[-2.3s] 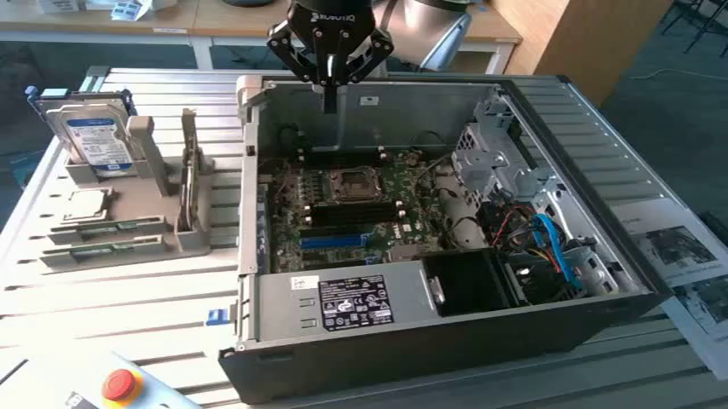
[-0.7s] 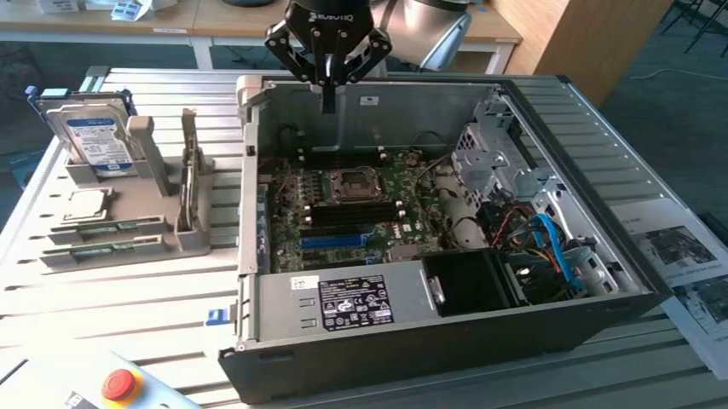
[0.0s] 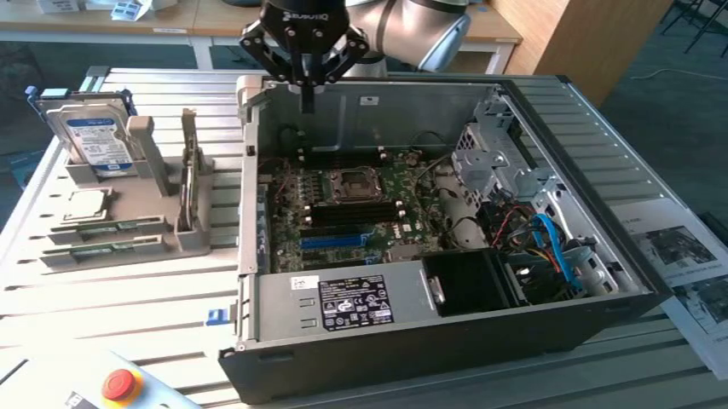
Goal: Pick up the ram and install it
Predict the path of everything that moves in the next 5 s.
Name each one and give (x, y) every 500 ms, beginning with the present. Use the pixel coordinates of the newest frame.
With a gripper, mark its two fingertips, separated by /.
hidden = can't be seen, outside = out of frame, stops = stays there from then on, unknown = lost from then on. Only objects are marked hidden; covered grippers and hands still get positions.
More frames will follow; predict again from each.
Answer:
gripper: (305, 110)/(305, 110) (288, 111)/(288, 111) (271, 111)/(271, 111) (253, 111)/(253, 111) (235, 112)/(235, 112) (217, 112)/(217, 112) (199, 113)/(199, 113) (181, 113)/(181, 113) (163, 113)/(162, 113) (144, 114)/(144, 114) (130, 114)/(130, 114)

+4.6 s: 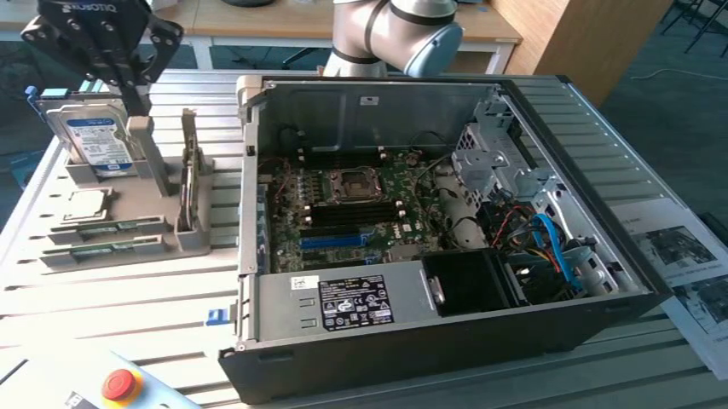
gripper: (141, 114)/(141, 114) (130, 114)/(129, 114) (123, 114)/(123, 114) (105, 115)/(105, 115) (88, 115)/(87, 115) (71, 115)/(71, 115) (67, 115)/(66, 115) (67, 113)/(67, 113) (68, 107)/(68, 107) stops

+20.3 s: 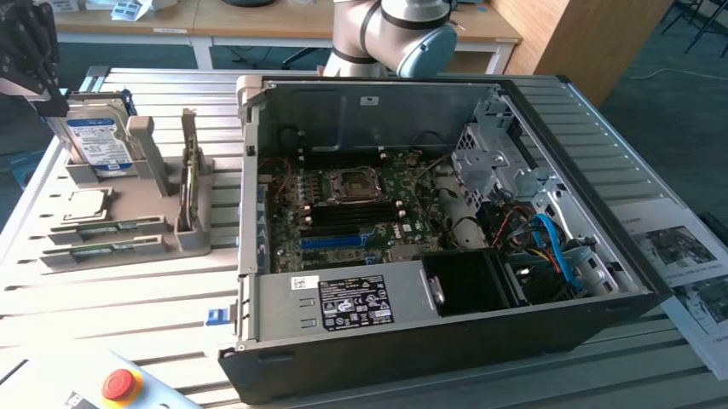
gripper: (59, 117)/(59, 117) (59, 117)/(59, 117) (61, 114)/(58, 120) (61, 113)/(57, 121) (64, 118)/(60, 127) (67, 124)/(64, 133) (71, 130)/(67, 138) (74, 136)/(71, 145) (77, 142)/(74, 150) stops

